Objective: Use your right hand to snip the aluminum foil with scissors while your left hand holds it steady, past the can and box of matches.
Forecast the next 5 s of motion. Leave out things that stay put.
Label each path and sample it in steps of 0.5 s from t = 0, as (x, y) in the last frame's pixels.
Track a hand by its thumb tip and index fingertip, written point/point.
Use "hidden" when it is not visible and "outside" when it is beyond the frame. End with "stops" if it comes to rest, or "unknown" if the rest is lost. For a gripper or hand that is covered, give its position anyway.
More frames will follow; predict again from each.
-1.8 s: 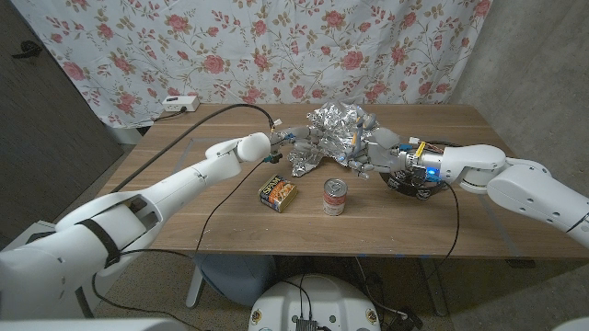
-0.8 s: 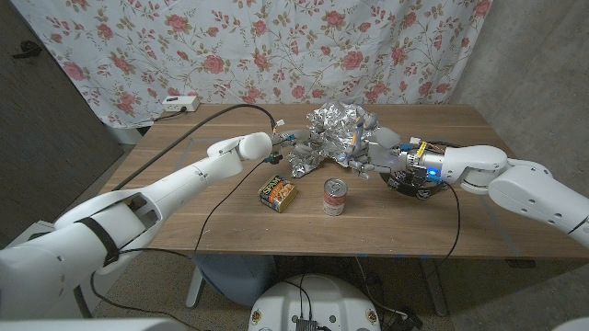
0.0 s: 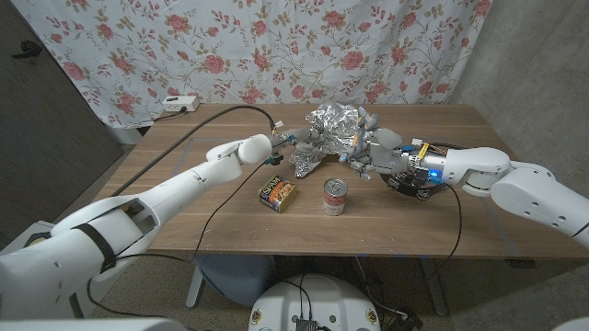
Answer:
crumpled aluminum foil: (329, 136) (325, 134) (321, 132) (317, 129) (314, 127) (312, 123) (310, 119) stops
blue-handled scissors: (356, 141) (356, 141) (356, 142) (356, 142) (353, 145) (350, 149) (347, 153) (346, 157) (344, 162) (343, 166) (344, 169)
left robot hand: (318, 152)/(326, 134) (314, 149)/(320, 131) (309, 147)/(314, 127) (308, 143)/(308, 123) (307, 142)/(306, 120) (307, 139)/(306, 116) (307, 136)/(307, 113) (308, 135)/(308, 113) (310, 134)/(309, 113) (312, 134)/(311, 114) (314, 136)/(312, 117)
right robot hand: (362, 109)/(347, 156) (362, 108)/(347, 156) (363, 108)/(347, 156) (362, 109)/(347, 156) (357, 110)/(344, 160) (352, 114)/(342, 163) (348, 119)/(340, 166) (343, 124)/(340, 171) (339, 130)/(340, 176) (334, 136)/(340, 181) (332, 143)/(341, 185)

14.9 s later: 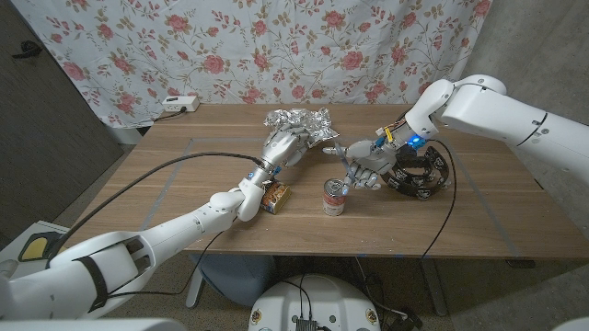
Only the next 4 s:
crumpled aluminum foil: (301, 128) (301, 129) (302, 124) (300, 127) (300, 127) (300, 126) (299, 122) (300, 119) (297, 116)
left robot hand: (307, 146)/(307, 130) (307, 147)/(307, 130) (308, 146)/(307, 130) (306, 148)/(306, 130) (305, 149)/(305, 130) (303, 148)/(304, 129) (303, 145)/(303, 125) (305, 142)/(304, 122) (303, 138)/(301, 119)
right robot hand: (323, 150)/(348, 177) (323, 157)/(348, 177) (325, 166)/(348, 178) (329, 175)/(349, 178) (329, 175)/(349, 177) (327, 172)/(349, 176) (325, 170)/(349, 175) stops

